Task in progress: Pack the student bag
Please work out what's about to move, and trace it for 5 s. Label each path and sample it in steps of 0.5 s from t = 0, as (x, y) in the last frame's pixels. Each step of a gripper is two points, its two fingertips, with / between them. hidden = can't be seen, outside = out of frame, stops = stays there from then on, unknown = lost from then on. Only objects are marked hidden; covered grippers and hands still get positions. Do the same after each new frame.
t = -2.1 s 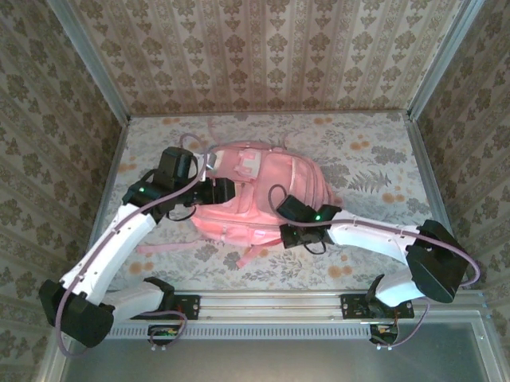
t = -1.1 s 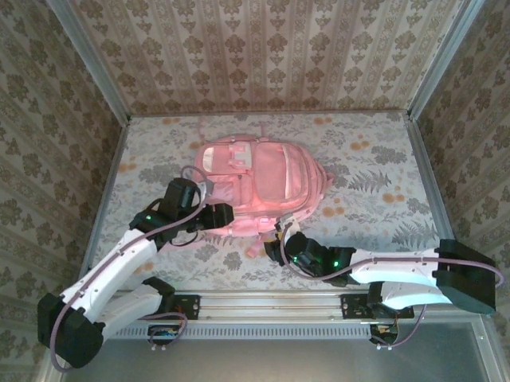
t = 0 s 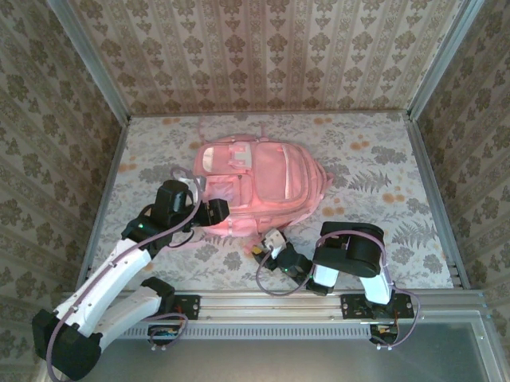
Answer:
robot's left gripper: (212, 208)/(227, 206) (212, 207)/(227, 205) (212, 206)/(227, 203) (212, 206)/(227, 203) (213, 206)/(227, 203) (209, 208)/(225, 204) (198, 221)/(218, 211) (196, 230)/(212, 217) (206, 221)/(211, 217) (204, 217)/(205, 217) (200, 215)/(201, 214)
robot's right gripper: (255, 245)/(269, 234) (256, 248)/(269, 236) (256, 243)/(269, 233) (254, 240)/(266, 232) (253, 235)/(264, 229) (260, 230)/(260, 230) (265, 233)/(265, 232) (267, 233)/(267, 233) (265, 233)/(265, 233) (269, 232)/(269, 231) (280, 231)/(280, 231)

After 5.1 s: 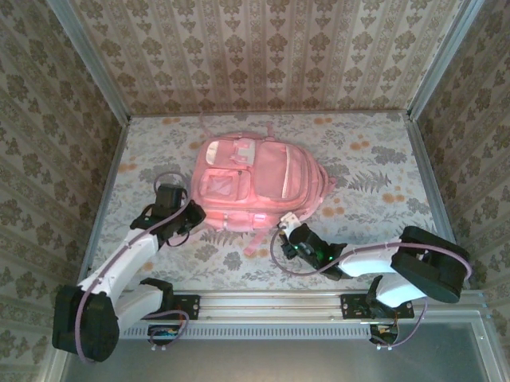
robot's left gripper: (199, 215)/(201, 213) (183, 191)/(197, 179) (198, 223)/(208, 210) (210, 212)/(214, 206) (214, 209)/(215, 207) (216, 205)/(216, 205) (206, 205)/(215, 195) (202, 227)/(209, 219) (212, 229)/(218, 222) (217, 225)/(222, 219) (217, 219)/(217, 219)
robot's right gripper: (283, 230)/(284, 230) (253, 237)/(253, 237) (243, 240)/(244, 240) (244, 240)/(244, 240) (253, 240)/(253, 239) (269, 242)/(269, 241) (279, 245)/(280, 245) (251, 249)/(251, 249) (241, 249)/(242, 249) stops

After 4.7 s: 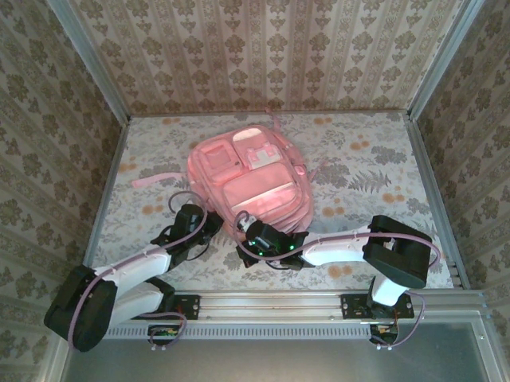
robot's left gripper: (218, 219)/(220, 218) (215, 219)/(215, 218) (212, 218)/(212, 217) (201, 210)/(210, 203) (201, 227)/(209, 217) (211, 227)/(216, 221) (213, 222)/(213, 221) (212, 221)/(212, 221) (189, 210)/(198, 203) (196, 230)/(205, 220) (202, 227)/(205, 224)
robot's right gripper: (238, 249)/(239, 249) (248, 250)/(248, 249) (263, 249)/(263, 248) (252, 248)/(252, 248) (237, 248)/(237, 247) (237, 248)/(237, 248) (244, 248)/(244, 248) (260, 246)/(261, 246) (231, 247)/(231, 247) (221, 244)/(222, 244) (221, 243)/(221, 243)

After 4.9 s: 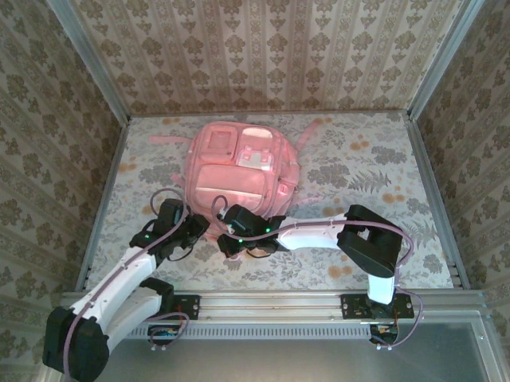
robot's left gripper: (201, 229)/(206, 223) (203, 224)/(203, 224) (202, 221)/(202, 221) (198, 220)/(198, 220) (192, 219)/(199, 209) (212, 230)/(219, 221) (212, 237)/(220, 227) (211, 239)/(218, 229) (207, 227)/(207, 227) (201, 225)/(202, 224) (209, 232)/(220, 221)
robot's right gripper: (221, 243)/(221, 243) (227, 243)/(228, 243) (241, 241)/(241, 241) (258, 237)/(258, 237) (245, 240)/(245, 240) (244, 240)/(245, 240) (244, 240)/(245, 240) (243, 240)/(244, 240) (244, 240)/(244, 240) (257, 233)/(257, 233) (260, 234)/(260, 234)

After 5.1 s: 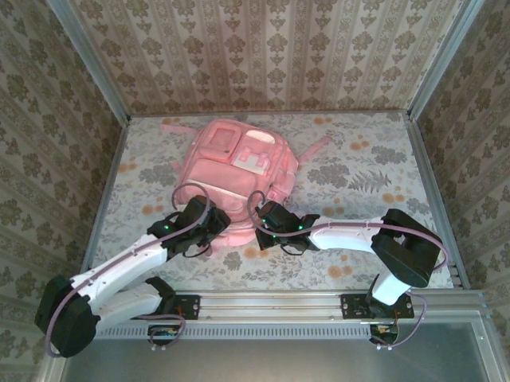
pink backpack: (235, 181) (237, 181) (235, 180) (234, 179) (241, 181) (257, 187) (266, 190) stops
robot's left gripper: (213, 231)/(225, 220) (222, 226)/(224, 224) (216, 222)/(216, 222) (212, 222)/(213, 222) (210, 226)/(219, 218) (206, 216)/(228, 206) (196, 205)/(219, 199) (181, 179)/(210, 181) (148, 192)/(176, 189) (150, 181)/(177, 179) (153, 179)/(180, 178)
robot's right gripper: (260, 234)/(260, 234) (261, 235)/(262, 234) (266, 229)/(266, 228) (277, 219)/(277, 219) (286, 212)/(287, 212) (315, 199)/(315, 199) (323, 201)/(325, 202) (333, 168)/(361, 174) (365, 175)/(396, 186) (365, 183)/(393, 192) (342, 174)/(369, 175)

